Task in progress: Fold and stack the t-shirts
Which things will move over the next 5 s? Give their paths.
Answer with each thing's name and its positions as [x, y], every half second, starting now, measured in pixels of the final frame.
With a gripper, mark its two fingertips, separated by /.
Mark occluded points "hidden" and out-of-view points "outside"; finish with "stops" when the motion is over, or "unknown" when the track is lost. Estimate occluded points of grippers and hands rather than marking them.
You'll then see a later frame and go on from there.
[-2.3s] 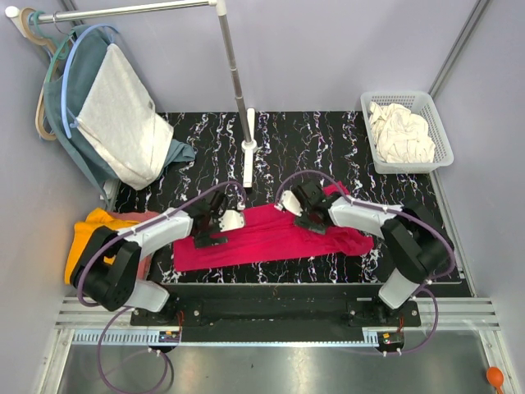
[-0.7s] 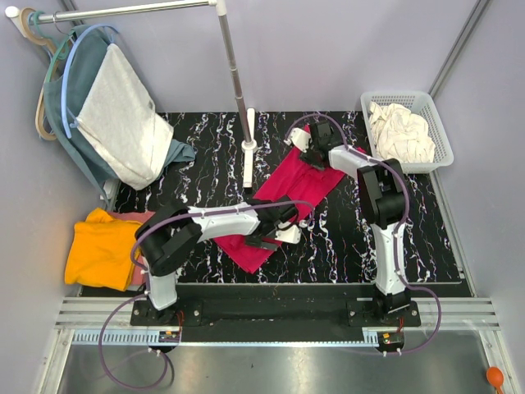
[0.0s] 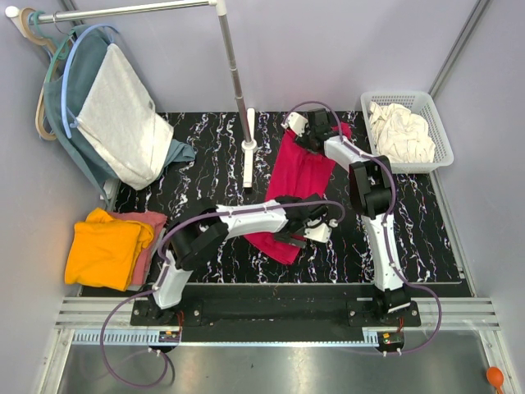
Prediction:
red t-shirt: [299, 190] [303, 192] [303, 191] [304, 199] stops
left gripper: [304, 245]/[310, 221] [319, 255]/[322, 230] [324, 256]/[327, 231] [333, 246]/[331, 204] [304, 206]/[292, 164] [265, 188]/[256, 154] [240, 190]/[244, 163] [215, 192]/[231, 173] [213, 196]/[232, 177] stops
right gripper: [294, 141]/[317, 153] [294, 139]/[315, 151] [294, 138]/[315, 151] [298, 146]/[318, 162] [305, 150]/[325, 168] [300, 189]/[323, 201] [289, 240]/[315, 245] [277, 292]/[307, 288] [276, 282]/[304, 281] [280, 272]/[297, 272] [284, 264]/[291, 265]

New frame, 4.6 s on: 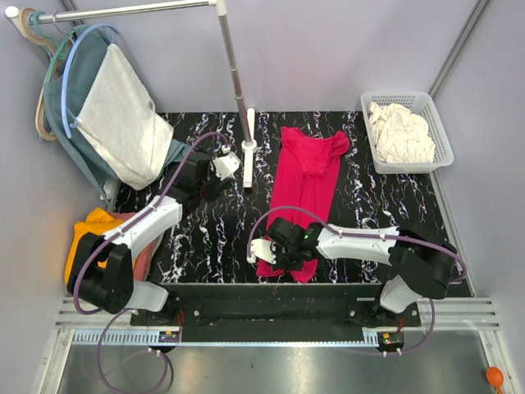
red t-shirt: [304, 201] [304, 199] [307, 186] [307, 181] stops
left gripper: [212, 199]/[233, 180] [212, 199]/[233, 181] [212, 200]/[233, 181] [213, 202]/[233, 183] [213, 202]/[233, 184] [225, 206]/[244, 188] [242, 210]/[260, 193] [258, 214]/[276, 197] [270, 221]/[288, 201] [273, 221]/[289, 203] [276, 215]/[287, 203]
right gripper: [281, 270]/[295, 271] [285, 263]/[290, 264] [298, 218]/[304, 219] [300, 193]/[306, 195] [293, 180]/[313, 189] [296, 188]/[322, 200] [306, 202]/[331, 217] [316, 215]/[340, 234] [315, 220]/[340, 239] [311, 220]/[334, 238] [312, 220]/[331, 235]

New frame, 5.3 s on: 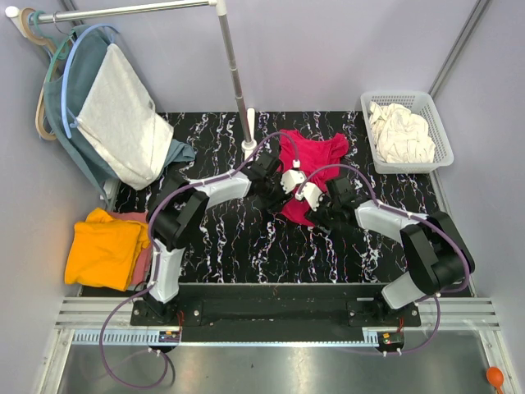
red t-shirt: [309, 177] [311, 179] [313, 197] [312, 210] [309, 207] [307, 199] [308, 194] stops
left gripper: [277, 211]/[283, 206] [275, 211]/[279, 207] [270, 224]/[274, 221] [267, 229]/[271, 226] [273, 203]/[278, 200] [282, 177]/[287, 174] [289, 170]/[294, 166] [284, 173]/[301, 162] [284, 175]/[304, 162] [279, 179]/[299, 164] [273, 182]/[292, 166]
right gripper: [313, 220]/[329, 232] [318, 224]/[326, 230] [319, 242]/[324, 246] [318, 251]/[323, 254] [323, 226]/[328, 229] [329, 201]/[334, 204] [332, 190]/[339, 194] [322, 182]/[343, 198] [321, 179]/[344, 196] [323, 173]/[343, 193] [325, 167]/[342, 190]

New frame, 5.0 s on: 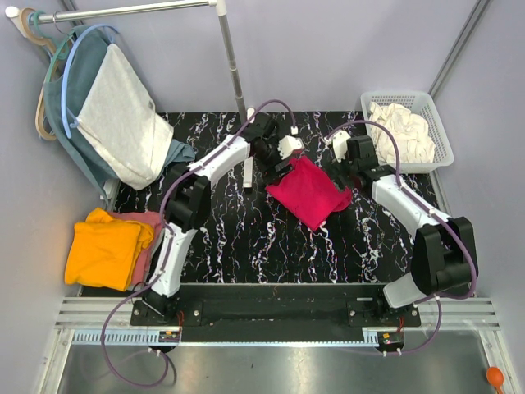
red t-shirt: [309, 192] [309, 192] [309, 193] [309, 194] [312, 199] [314, 204] stops
left gripper: [273, 182]/[292, 166] [276, 185]/[296, 167] [277, 189]/[295, 171] [279, 192]/[298, 174] [281, 204]/[299, 186] [282, 220]/[301, 200] [278, 217]/[298, 197] [279, 205]/[298, 185] [282, 194]/[300, 173] [283, 196]/[301, 174] [279, 200]/[297, 177]
right gripper: [325, 167]/[342, 190] [324, 170]/[341, 195] [323, 172]/[340, 197] [322, 174]/[339, 198] [321, 174]/[338, 199] [321, 175]/[337, 199] [320, 177]/[337, 202] [320, 179]/[336, 204] [319, 181]/[336, 206] [318, 182]/[335, 209] [312, 185]/[330, 209]

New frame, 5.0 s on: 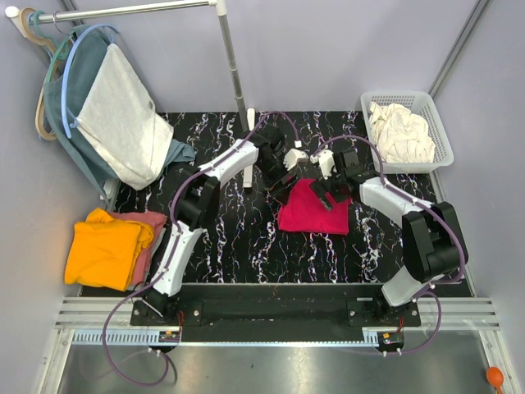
red t-shirt: [314, 206] [314, 206] [315, 207] [316, 207] [317, 207] [318, 207] [296, 217] [251, 228] [200, 236] [154, 247] [130, 250]
left gripper: [279, 200]/[297, 177] [281, 203]/[298, 180] [285, 207]/[302, 183] [289, 209]/[306, 185] [291, 206]/[304, 189] [292, 203]/[299, 195] [270, 210]/[274, 206] [225, 218]/[230, 215] [181, 231]/[186, 228] [145, 246]/[150, 243] [113, 245]/[118, 242]
right gripper: [312, 185]/[330, 209] [309, 185]/[327, 210] [309, 185]/[327, 209] [312, 186]/[331, 210] [318, 187]/[337, 210] [323, 190]/[343, 212] [325, 195]/[345, 217] stops

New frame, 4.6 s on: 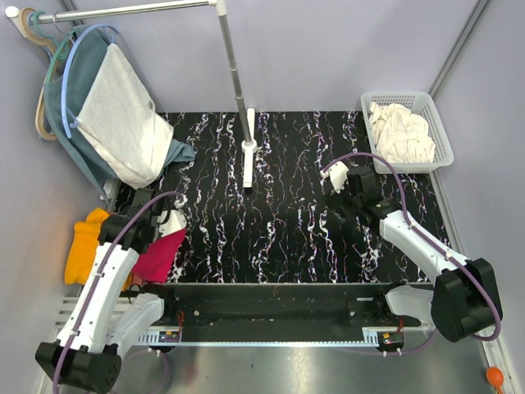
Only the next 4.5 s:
red t-shirt: [148, 250] [127, 250] [114, 249] [105, 248] [100, 248] stops
left gripper: [139, 248]/[145, 245] [107, 244]/[113, 241] [86, 244]/[92, 241] [75, 245]/[81, 241] [70, 246]/[85, 240] [84, 247]/[114, 228] [154, 223]/[173, 199] [195, 204]/[206, 176] [209, 190]/[218, 163] [215, 187]/[224, 161]
right gripper: [326, 197]/[345, 219] [326, 197]/[345, 219] [326, 197]/[345, 219] [326, 198]/[345, 221] [326, 199]/[345, 222] [325, 193]/[342, 217] [317, 171]/[333, 194] [320, 163]/[332, 188] [325, 159]/[336, 185] [326, 159]/[336, 185]

